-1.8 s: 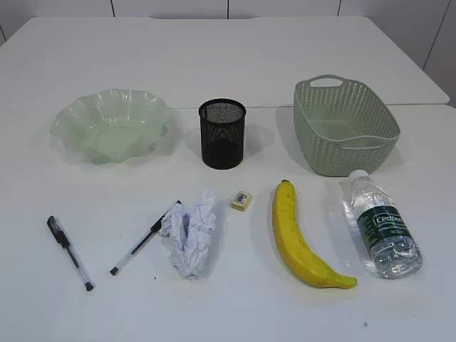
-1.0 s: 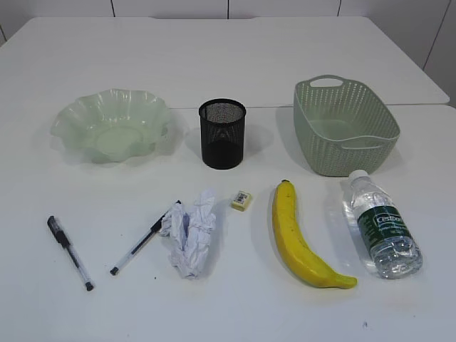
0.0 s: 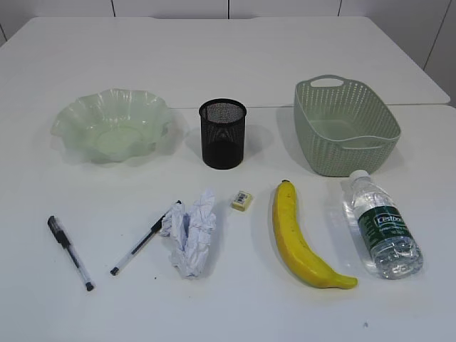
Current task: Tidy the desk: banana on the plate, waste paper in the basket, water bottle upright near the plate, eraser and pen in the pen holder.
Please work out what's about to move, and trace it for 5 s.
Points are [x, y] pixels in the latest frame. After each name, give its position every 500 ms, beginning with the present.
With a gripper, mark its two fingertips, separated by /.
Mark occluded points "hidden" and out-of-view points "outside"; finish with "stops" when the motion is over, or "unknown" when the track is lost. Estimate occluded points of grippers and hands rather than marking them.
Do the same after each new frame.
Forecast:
yellow banana: [298, 246] [298, 246] [298, 246] [298, 246] [298, 246] [298, 246] [298, 246] [298, 246] [298, 245] [299, 244] [298, 212]
robot's right gripper: outside outside outside outside [403, 181]/[435, 166] [346, 234]/[371, 213] [305, 248]/[327, 227] [294, 265]/[316, 245] [291, 272]/[313, 253] [294, 271]/[309, 258] [289, 248]/[306, 236]

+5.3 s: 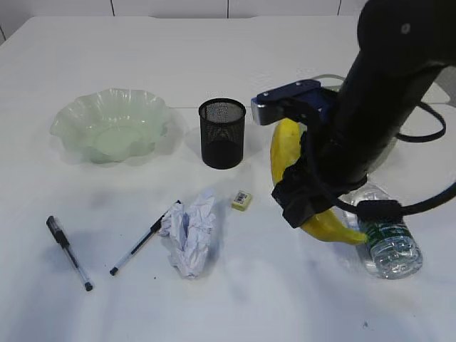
yellow banana: [298, 191] [243, 203] [223, 190] [202, 177] [195, 172] [194, 172] [192, 171] [174, 164] [147, 143] [100, 130] [50, 118]
robot's left gripper: outside outside outside [20, 134]/[41, 108] [128, 136]/[154, 105] [187, 137]/[208, 98] [198, 132]/[210, 109] [193, 124]/[206, 106] [160, 110]/[176, 99] [70, 106]/[85, 94] [34, 93]/[53, 87]
robot's right gripper: [291, 221]/[309, 209] [238, 242]/[258, 224] [205, 245]/[227, 225] [187, 211]/[211, 193] [185, 212]/[210, 193] [184, 213]/[209, 194] [185, 213]/[209, 194] [185, 212]/[214, 188] [222, 210]/[262, 172] [278, 182]/[314, 148] [335, 196]/[373, 173]

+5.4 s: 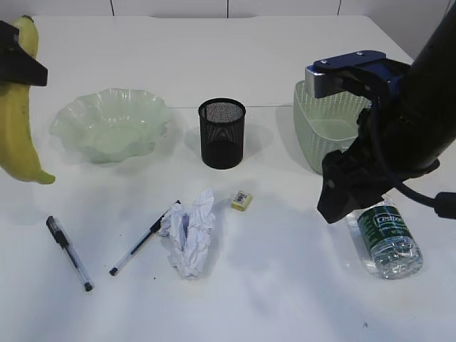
yellow banana: [14, 109] [75, 77] [118, 85] [120, 92] [119, 94] [120, 101] [124, 108] [130, 108] [134, 109] stops
pale green wavy plate: [112, 125] [112, 125] [112, 125] [114, 125] [114, 125] [115, 125] [118, 124] [120, 124] [122, 123] [124, 121] [126, 118]
robot's left gripper: [22, 81]/[42, 76] [74, 50]/[91, 41] [109, 59]/[121, 47] [109, 77]/[119, 63] [101, 76]/[110, 61] [103, 82]/[112, 68] [108, 94]/[115, 79] [107, 99]/[118, 76] [106, 92]/[116, 69] [102, 80]/[117, 59] [82, 73]/[106, 62]
robot's right gripper: [327, 214]/[365, 193] [325, 210]/[361, 188] [324, 208]/[359, 185] [323, 208]/[359, 185] [320, 203]/[356, 180] [320, 202]/[356, 180] [320, 202]/[356, 180] [321, 202]/[357, 180] [321, 202]/[356, 179] [321, 202]/[357, 180] [321, 206]/[356, 184]

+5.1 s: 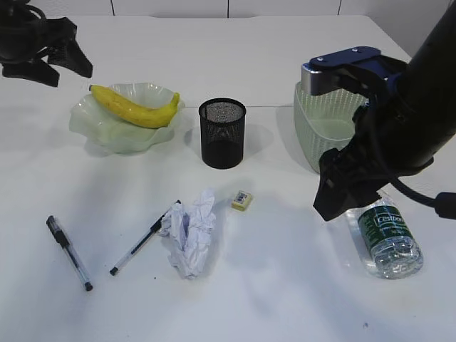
crumpled white paper: [190, 234] [190, 234] [190, 234] [190, 234] [190, 234] [190, 234] [190, 234] [190, 234] [186, 236] [183, 241] [194, 229]
robot's left gripper: [65, 76]/[92, 68] outside/[32, 81] outside outside outside outside outside outside stops
robot's right gripper: [323, 210]/[359, 187] [315, 217]/[353, 197] [302, 211]/[342, 197] [294, 202]/[336, 191] [285, 190]/[327, 182] [223, 183]/[263, 180] [191, 192]/[230, 195] [185, 209]/[222, 213] [184, 215]/[209, 218] [196, 219]/[196, 219] [197, 210]/[197, 210]

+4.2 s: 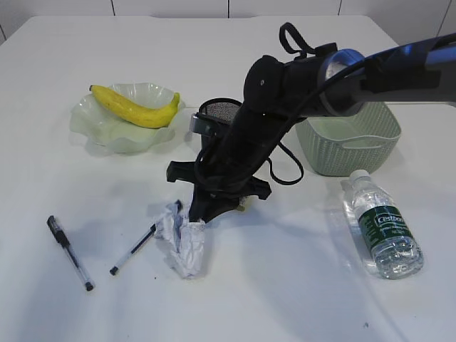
crumpled white paper: [183, 237] [182, 243] [199, 222] [225, 187] [290, 136] [332, 84] [349, 70] [337, 104] [332, 118] [329, 121] [328, 123]
robot's right gripper: [191, 216]/[200, 217] [197, 223]/[197, 223] [203, 203]/[203, 203] [230, 168]/[230, 168] [301, 117]/[301, 117] [348, 55]/[348, 55] [366, 50]/[366, 50] [348, 96]/[348, 96] [341, 103]/[351, 107] [339, 95]/[356, 102] [367, 57]/[388, 62]

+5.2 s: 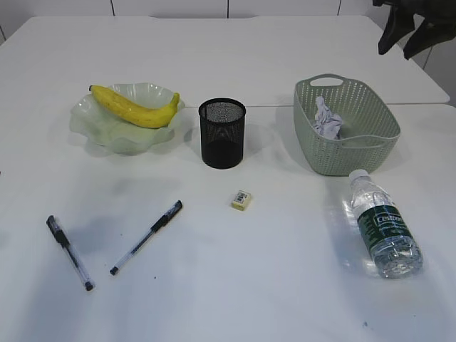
clear water bottle with green label: [385, 227] [385, 227] [385, 227] [385, 227] [385, 227] [385, 227] [383, 227] [383, 227] [383, 227] [390, 218] [405, 192]
robot's right gripper: [382, 49]/[405, 52] [358, 96]/[382, 93] [377, 162]/[400, 156] [362, 176]/[397, 169] [363, 186]/[403, 181] [353, 195]/[394, 191] [346, 199]/[386, 195] [347, 205]/[385, 201] [355, 203]/[380, 202] [360, 200]/[384, 199] [372, 166]/[398, 164]

